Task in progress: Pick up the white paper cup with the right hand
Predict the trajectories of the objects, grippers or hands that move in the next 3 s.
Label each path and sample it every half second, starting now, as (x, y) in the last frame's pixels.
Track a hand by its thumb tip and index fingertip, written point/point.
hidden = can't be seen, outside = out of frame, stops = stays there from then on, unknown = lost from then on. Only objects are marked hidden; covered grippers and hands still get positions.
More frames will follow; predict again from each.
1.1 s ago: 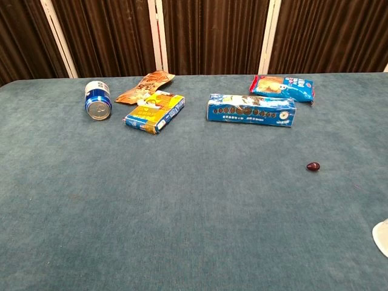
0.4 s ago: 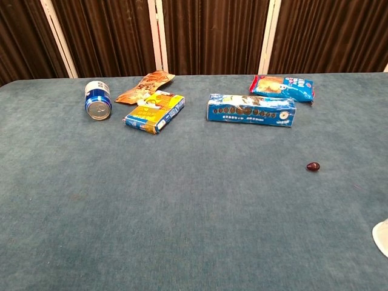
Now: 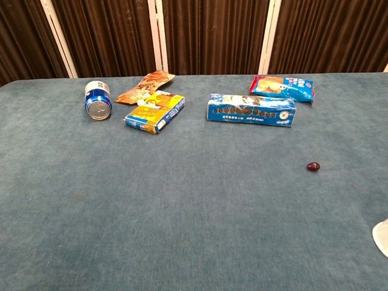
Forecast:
white paper cup: (387, 230) (387, 230) (387, 230) hidden (387, 183) (353, 166) (334, 155)
right robot hand: outside outside outside outside (387, 191)/(375, 170) (354, 174)/(335, 158) (333, 162)/(319, 148)

